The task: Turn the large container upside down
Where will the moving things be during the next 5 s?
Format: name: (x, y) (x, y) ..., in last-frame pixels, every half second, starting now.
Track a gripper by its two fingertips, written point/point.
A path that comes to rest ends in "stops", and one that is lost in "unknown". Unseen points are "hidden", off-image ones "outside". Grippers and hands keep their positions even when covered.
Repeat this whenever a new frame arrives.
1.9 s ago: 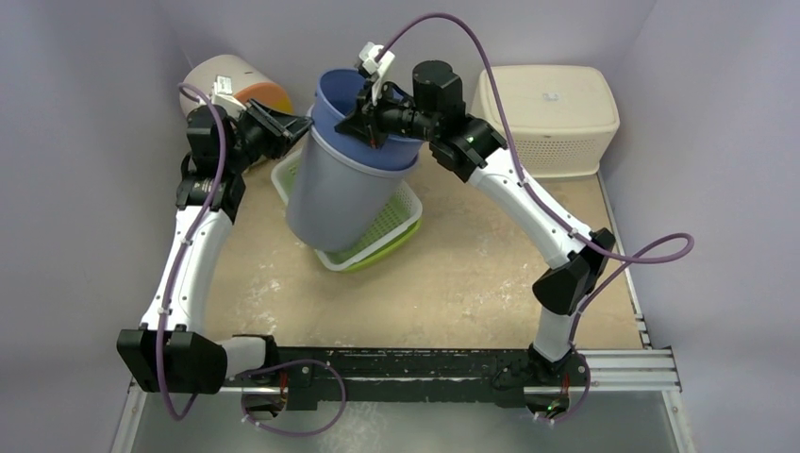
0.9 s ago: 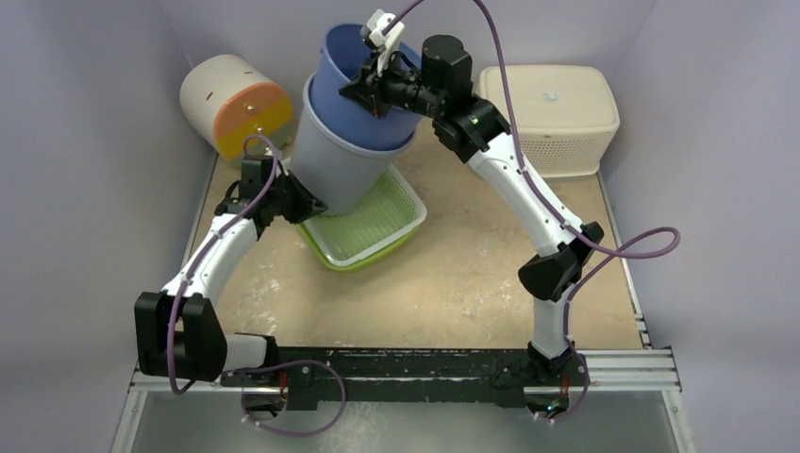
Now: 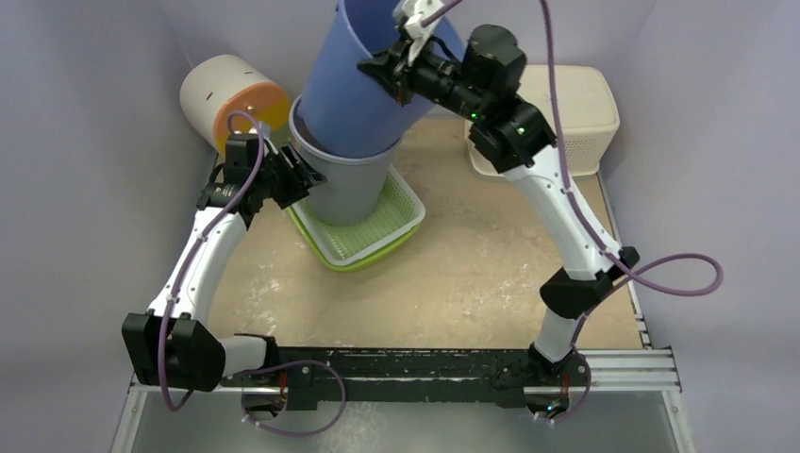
large blue bucket: (369, 73) (408, 53) (471, 60) (463, 112) (453, 155) (442, 186) (434, 219) (434, 244) (454, 237) (458, 226) (460, 222)
grey bucket: (344, 158) (334, 155) (332, 155) (331, 156) (327, 156) (312, 152) (303, 151) (298, 150) stops
white perforated basket: (350, 198) (350, 198) (350, 198) (350, 198) (345, 197) (321, 194) (310, 193) (302, 193) stops
green tray: (351, 205) (351, 205) (351, 205) (351, 205) (346, 205) (325, 203) (314, 202) (306, 201) stops
robot's left gripper: (309, 190)/(324, 178) (300, 191)/(317, 180) (294, 189)/(310, 178) (294, 193)/(309, 183) (293, 192)/(307, 183) (291, 191)/(306, 182) (290, 187)/(304, 178) stops
robot's right gripper: (359, 59)/(359, 58) (409, 20)/(410, 19) (440, 31)/(441, 31) (451, 88)/(452, 88) (448, 120)/(449, 120) (452, 151)/(452, 151) (448, 184)/(448, 184) (462, 195)/(463, 196) (486, 192)/(486, 192) (485, 172)/(494, 172) (485, 167)/(499, 165)

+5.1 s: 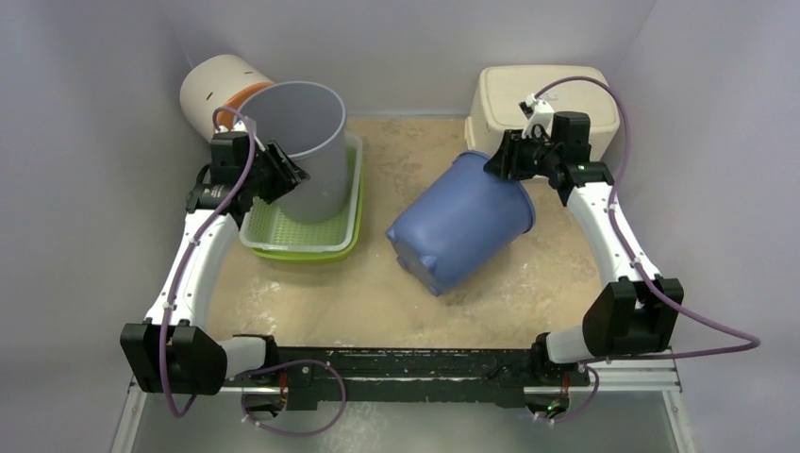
large blue bucket: (460, 222) (451, 224) (438, 232) (454, 218) (464, 191) (470, 192) (476, 198) (476, 198) (476, 198) (493, 196) (557, 194)
robot's right gripper: (487, 166)/(500, 165) (482, 162)/(482, 162) (473, 172)/(473, 172) (499, 183)/(499, 183) (520, 198)/(520, 198) (529, 200)/(531, 202) (550, 144)/(562, 150) (451, 100)/(468, 97) (384, 184)/(399, 175) (407, 195)/(425, 190) (492, 182)/(515, 186)

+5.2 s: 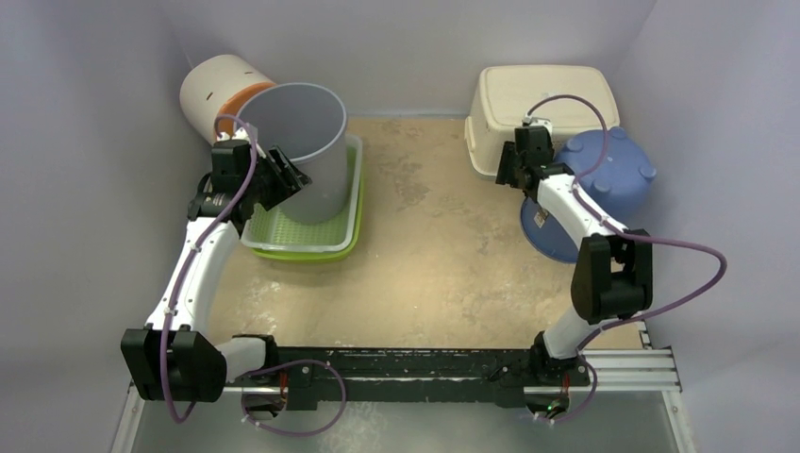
grey bucket: (298, 150) (298, 150) (296, 151) (296, 151) (296, 152) (302, 158) (309, 158) (324, 136) (370, 107) (417, 117) (434, 141)
cream woven basket: (542, 121) (542, 121) (542, 121) (542, 121) (542, 121) (542, 121) (542, 121) (542, 121) (542, 121) (552, 122) (559, 123)
robot's left gripper: (292, 190)/(309, 180) (288, 193)/(308, 181) (269, 192)/(291, 178) (242, 190)/(265, 173) (237, 181)/(260, 163) (237, 181)/(260, 163) (229, 185)/(253, 167) (224, 184)/(248, 166) (224, 184)/(248, 166) (226, 184)/(249, 166) (231, 188)/(254, 171)
robot's right gripper: (505, 177)/(529, 180) (496, 154)/(519, 153) (407, 98)/(430, 84) (354, 133)/(372, 117) (333, 127)/(351, 116) (333, 133)/(345, 129) (344, 125)/(344, 125) (365, 95)/(365, 95) (426, 46)/(426, 46) (473, 97)/(474, 97) (482, 103)/(482, 103)

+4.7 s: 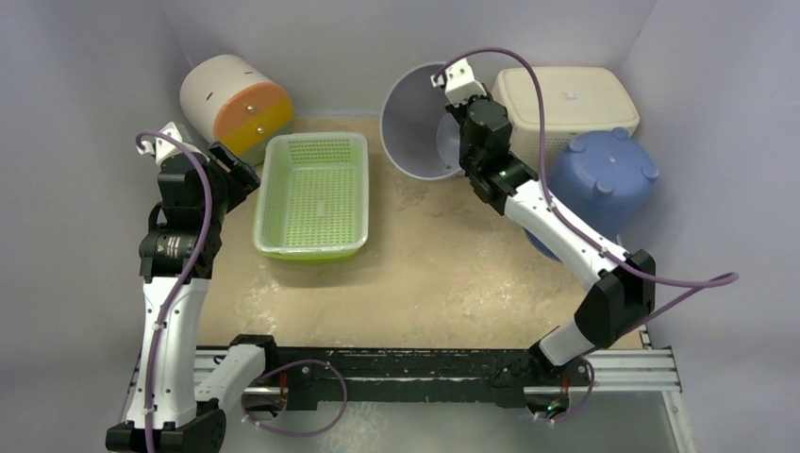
grey bucket: (436, 121) (433, 154) (425, 177) (421, 175) (415, 171) (416, 171) (419, 173) (417, 171) (389, 153) (391, 158) (437, 161)
white perforated basket: (312, 193) (312, 193) (312, 193) (304, 192) (297, 191) (296, 191) (296, 191) (292, 196) (276, 211) stops
green tray: (312, 201) (312, 201) (312, 201) (307, 200) (301, 200) (300, 200) (300, 200) (296, 203) (279, 217) stops
robot's left gripper: (228, 184)/(251, 166) (234, 191)/(257, 175) (235, 192)/(257, 175) (237, 196)/(259, 179) (238, 196)/(260, 179) (242, 195)/(264, 179) (242, 196)/(263, 180) stops
robot's right gripper: (487, 92)/(487, 92) (475, 121)/(475, 121) (464, 149)/(464, 149) (443, 201)/(443, 201) (442, 215)/(448, 211) (419, 184)/(438, 173) (398, 170)/(410, 161) (382, 168)/(382, 168) (350, 193)/(350, 193) (379, 231)/(379, 231) (392, 235)/(401, 227)

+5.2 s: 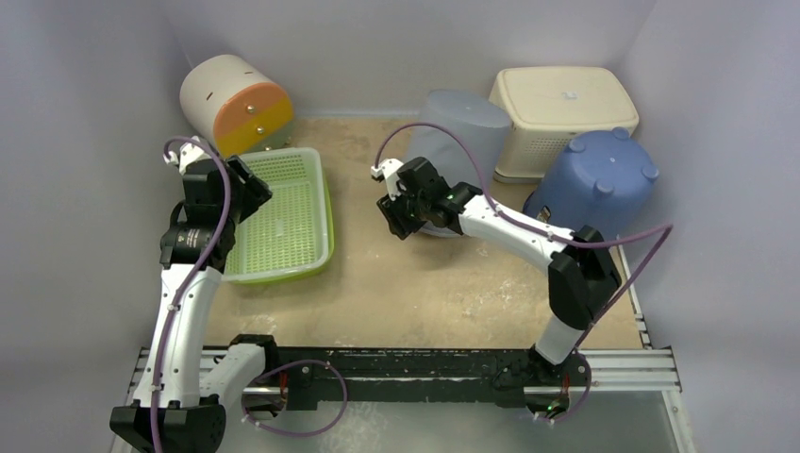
large blue bucket: (590, 193) (590, 193) (590, 193) (590, 193) (592, 193) (594, 194) (606, 196) (615, 198) stops
grey bucket: (455, 161) (479, 178) (434, 159) (455, 157) (472, 166) (489, 175) (507, 198) (516, 215) stops
robot's left gripper: (242, 200)/(264, 184) (241, 199)/(263, 183) (239, 202)/(262, 186) (238, 202)/(261, 186) (237, 202)/(260, 186) (236, 204)/(259, 188) (239, 204)/(261, 188) (241, 205)/(265, 189) (236, 211)/(264, 192) (236, 218)/(265, 198) (248, 215)/(271, 203)
robot's right gripper: (392, 229)/(404, 219) (389, 229)/(405, 215) (388, 237)/(404, 221) (388, 234)/(406, 218) (369, 208)/(388, 193) (381, 180)/(401, 169) (426, 179)/(450, 171) (433, 182)/(457, 174) (361, 161)/(382, 147) (333, 182)/(347, 171) (323, 195)/(336, 185)

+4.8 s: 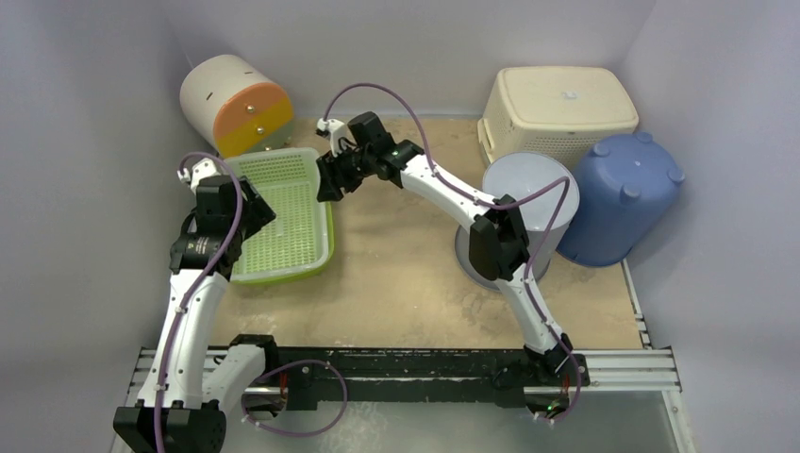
white perforated basket: (274, 213) (274, 213) (274, 213) (274, 213) (270, 214) (281, 192) (307, 141) (359, 122) (389, 132) (385, 151) (401, 176)
robot's left gripper: (241, 224)/(266, 208) (271, 199)/(290, 191) (301, 199)/(321, 193) (312, 202)/(328, 198) (318, 198)/(322, 197) (306, 167)/(310, 166) (300, 90)/(303, 88) (349, 76)/(352, 74) (393, 109)/(395, 107) (364, 114)/(365, 112) (342, 168)/(342, 167)
robot's right gripper: (320, 197)/(331, 187) (346, 158)/(367, 146) (366, 140)/(389, 130) (388, 141)/(411, 133) (395, 135)/(419, 126) (406, 136)/(431, 127) (428, 125)/(455, 117) (464, 115)/(494, 110) (477, 117)/(508, 113) (477, 121)/(508, 117) (477, 123)/(507, 119)

